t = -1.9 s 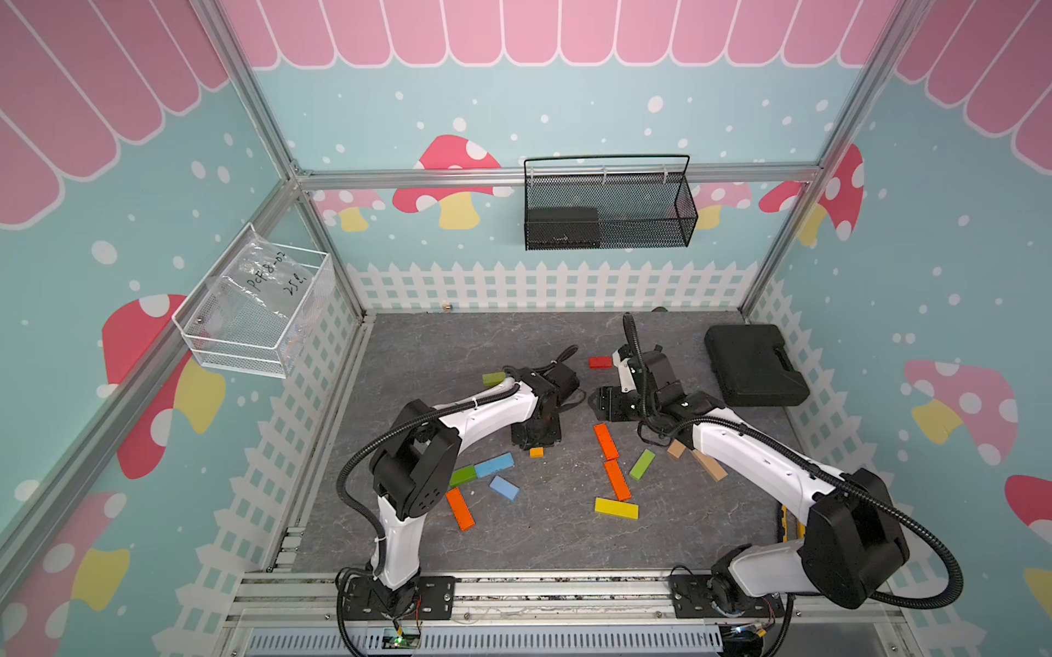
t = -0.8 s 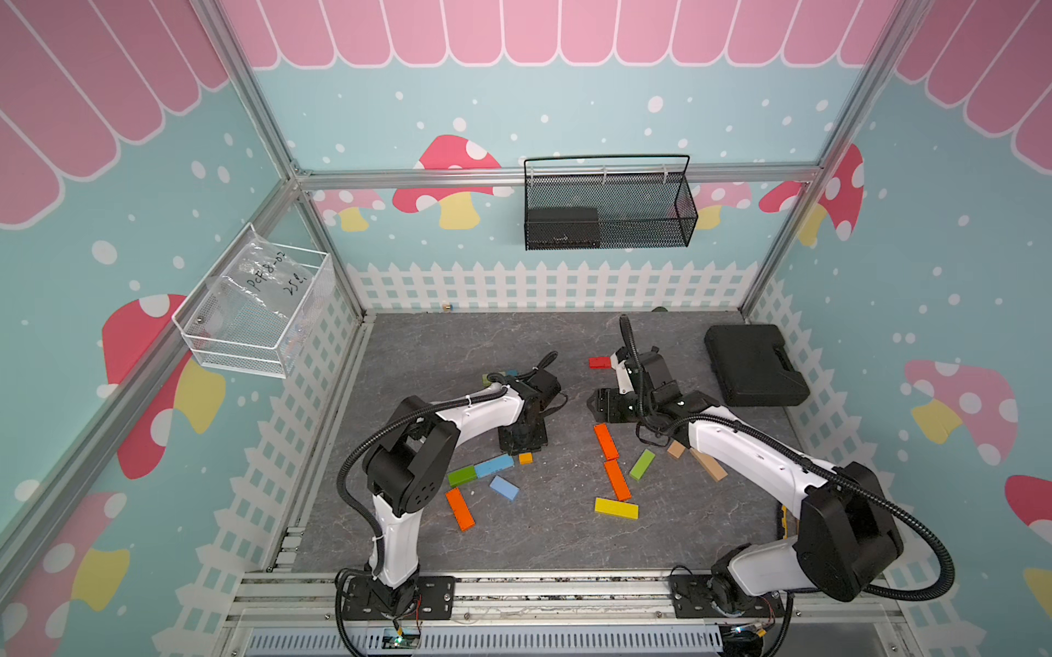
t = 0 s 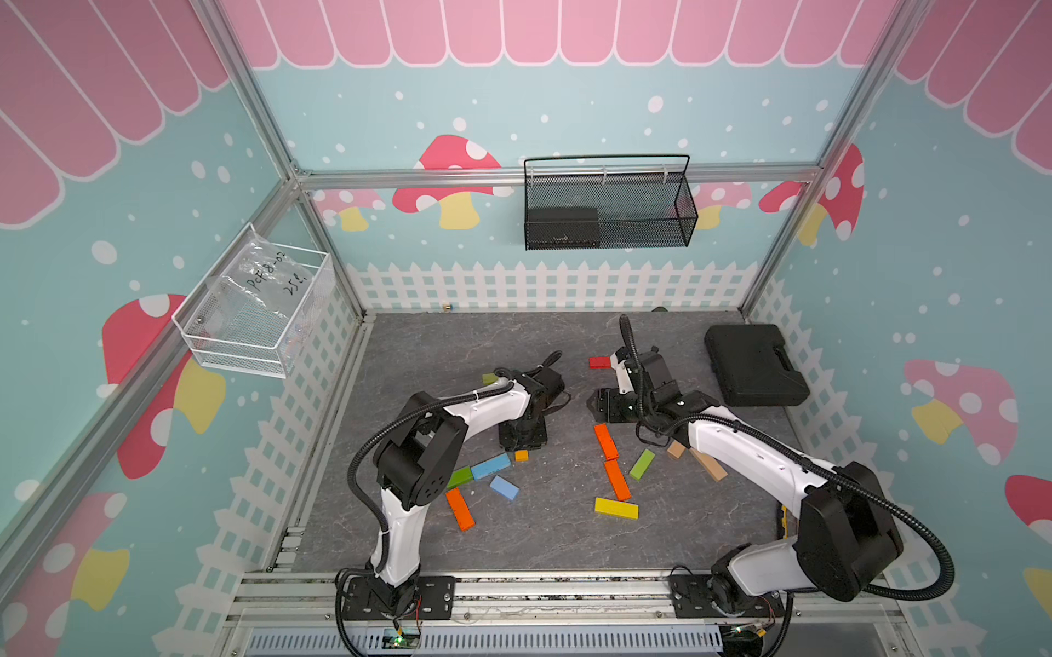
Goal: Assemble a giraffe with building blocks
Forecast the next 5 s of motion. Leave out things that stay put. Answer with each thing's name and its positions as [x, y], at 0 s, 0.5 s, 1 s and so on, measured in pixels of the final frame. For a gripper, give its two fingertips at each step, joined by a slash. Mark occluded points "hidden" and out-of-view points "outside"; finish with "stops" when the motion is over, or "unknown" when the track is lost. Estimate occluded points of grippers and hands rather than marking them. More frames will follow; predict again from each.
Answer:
robot's left gripper: [515, 450]/[528, 449] [514, 450]/[529, 448] [515, 449]/[528, 448] [515, 448]/[527, 447] [514, 447]/[527, 446] [513, 444]/[529, 442] [502, 437]/[530, 434] [413, 393]/[447, 377] [392, 421]/[426, 403] [387, 424]/[421, 405] [381, 421]/[414, 400]
robot's right gripper: [589, 403]/[615, 402] [588, 403]/[615, 402] [588, 403]/[615, 402] [588, 403]/[615, 403] [588, 404]/[615, 403] [588, 404]/[614, 404] [588, 405]/[615, 404] [545, 411]/[573, 406] [485, 466]/[509, 446] [491, 489]/[499, 458] [466, 489]/[462, 461]

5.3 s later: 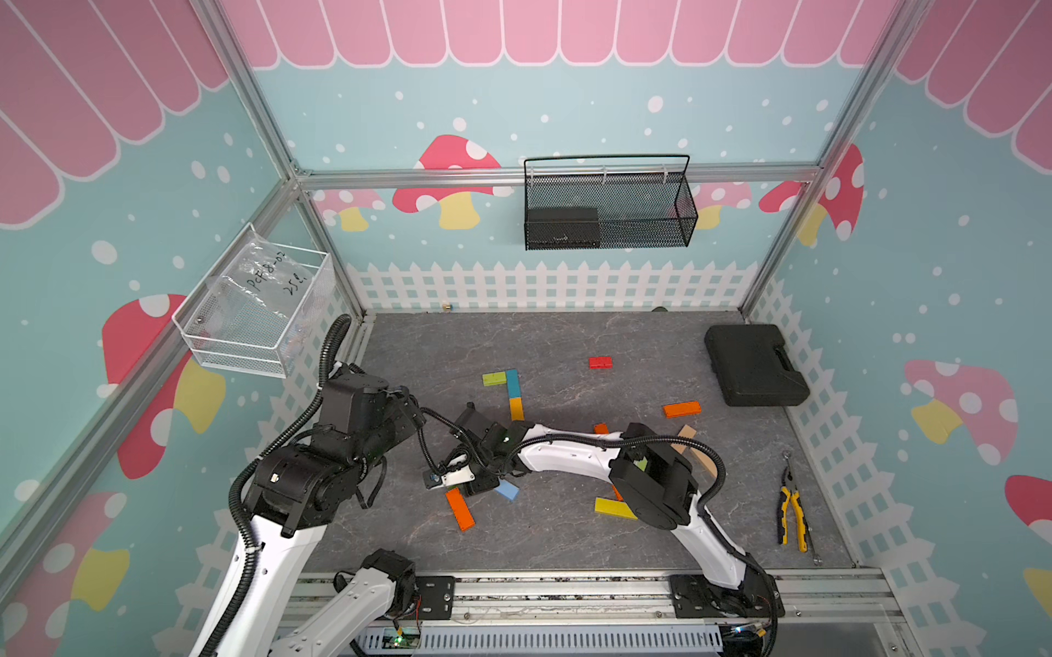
dark green block: [459, 478] [459, 478] [459, 478] hidden hidden [551, 448] [545, 448] stops
robot's left gripper: [381, 421]/[414, 400] [381, 421]/[413, 400] [381, 420]/[414, 399] [391, 416]/[423, 396] [447, 414]/[478, 400] stops
robot's right gripper: [461, 491]/[454, 467] [457, 487]/[453, 472] [455, 485]/[451, 474] [480, 436]/[478, 423] [547, 444]/[547, 433] [545, 449]/[545, 439] stops

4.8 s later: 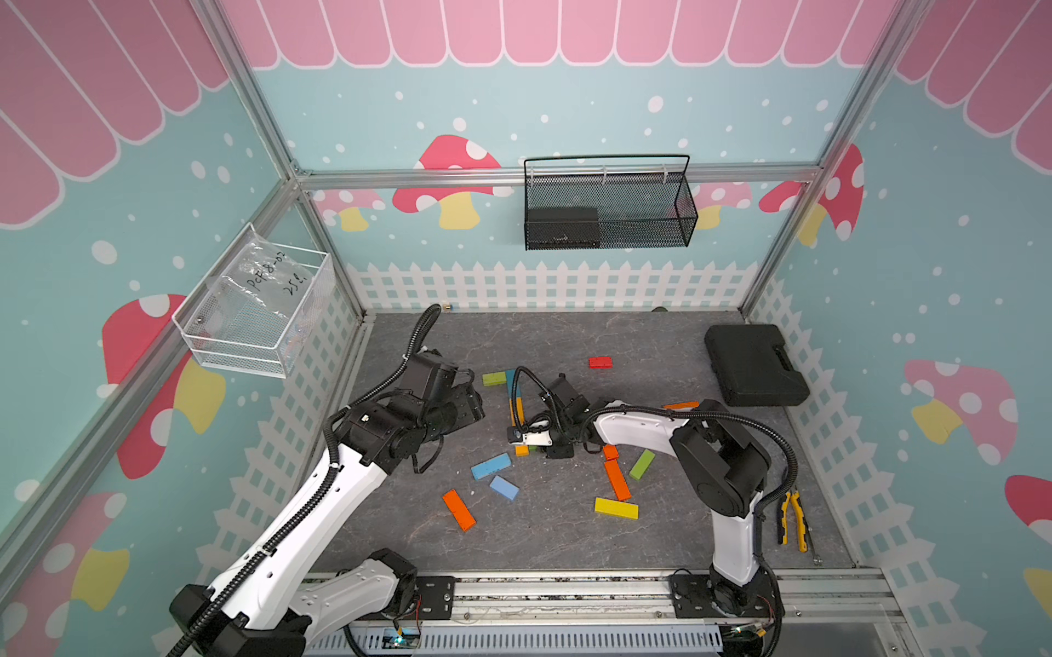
robot's left gripper: [449, 412]/[480, 399] [448, 412]/[479, 399] [447, 412]/[479, 398] [446, 414]/[478, 400] [445, 414]/[478, 400] [444, 435]/[478, 423] [471, 478]/[512, 466] [478, 475]/[516, 461] [469, 471]/[509, 459] [488, 472]/[517, 445] [449, 453]/[465, 413]
robot's right gripper: [539, 449]/[538, 438] [539, 449]/[538, 439] [539, 451]/[538, 440] [538, 454]/[537, 440] [539, 457]/[537, 432] [543, 429]/[549, 399] [565, 419]/[581, 391] [566, 416]/[584, 388] [566, 416]/[583, 389] [565, 417]/[582, 390] [528, 434]/[535, 409]

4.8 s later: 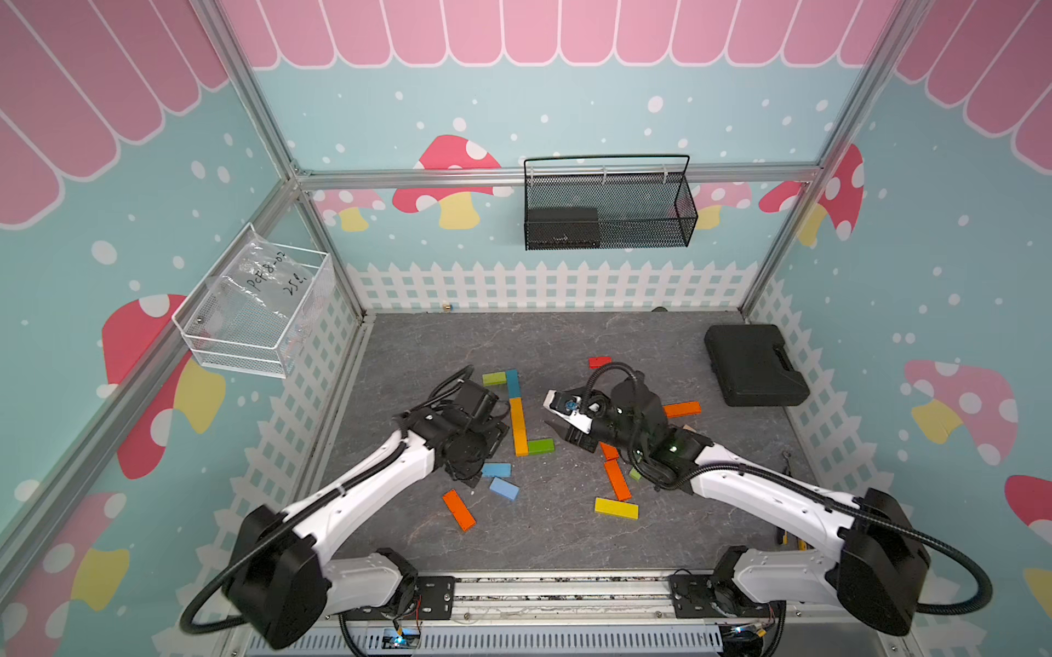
long sky-blue block: [491, 470] [491, 470] [491, 469] [489, 467] [501, 466] [580, 445] [578, 446] [574, 445] stops
robot's left gripper: [481, 471]/[502, 435] [425, 471]/[437, 429] [436, 496]/[448, 455] [436, 498]/[447, 457] [437, 499]/[449, 458] [455, 491]/[471, 453] [464, 483]/[481, 446] stops
robot's right gripper: [547, 421]/[557, 395] [505, 461]/[506, 437] [497, 476]/[496, 455] [491, 473]/[490, 457] [505, 468]/[503, 457] [571, 447]/[569, 435] [581, 450]/[580, 439] [573, 444]/[571, 434] stops

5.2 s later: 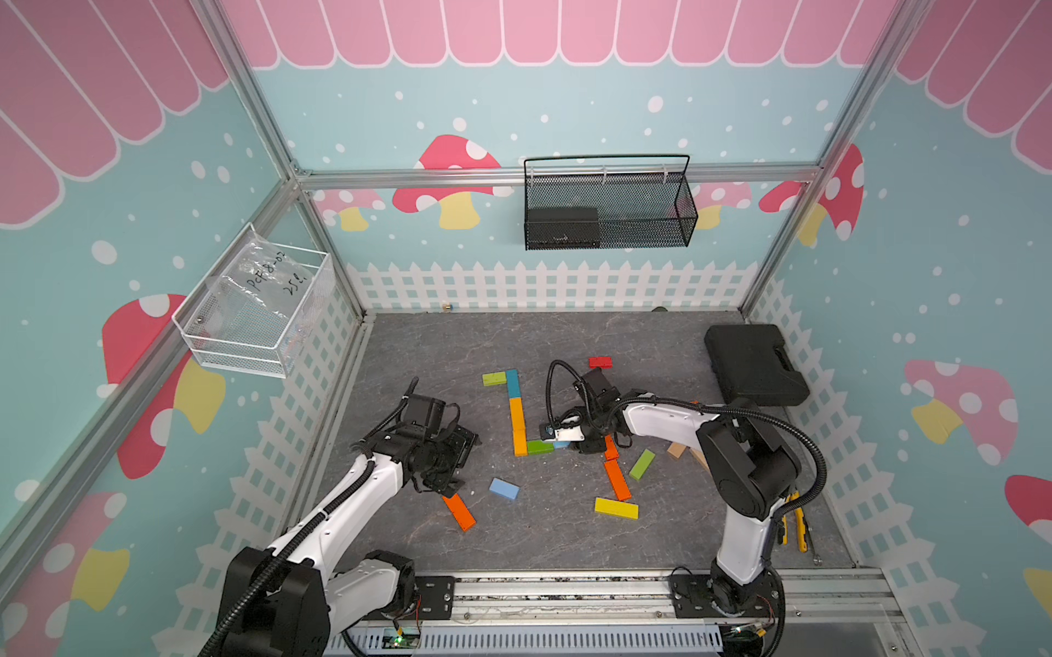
long orange block: [460, 509] [460, 509] [460, 509] [460, 509] [462, 509] [462, 506] [460, 507] [444, 502] [428, 497] stops
robot's left gripper: [464, 481]/[480, 444] [463, 480]/[479, 443] [452, 482]/[472, 445] [431, 519]/[461, 487] [443, 529]/[467, 506] [451, 522]/[468, 506] [456, 516]/[466, 506] [459, 514]/[465, 509] [431, 492]/[435, 487] [420, 496]/[424, 490] [422, 500]/[426, 494]
robot's right gripper: [570, 447]/[568, 434] [569, 448]/[567, 432] [565, 415]/[566, 396] [553, 403]/[562, 388] [549, 422]/[557, 409] [545, 427]/[552, 415] [540, 430]/[546, 419] [528, 447]/[534, 436] [497, 498]/[504, 481] stops

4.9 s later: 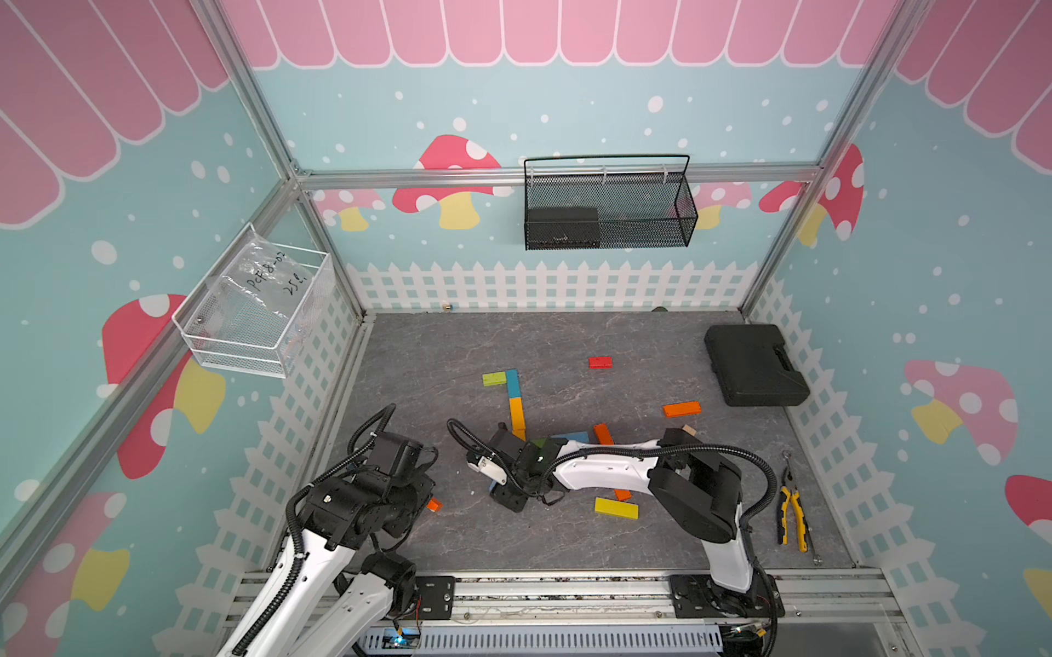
long orange block: [419, 498] [426, 501] [459, 496] [488, 489] [496, 488] stops
robot's left gripper: [421, 499]/[425, 493] [429, 503]/[433, 497] [456, 501]/[461, 496] [491, 492]/[497, 490] [498, 492]/[504, 490] stops
robot's right gripper: [497, 500]/[507, 481] [502, 493]/[506, 486] [539, 488]/[547, 483] [572, 475]/[582, 474] [582, 469]/[592, 469] [581, 465]/[591, 466] stops

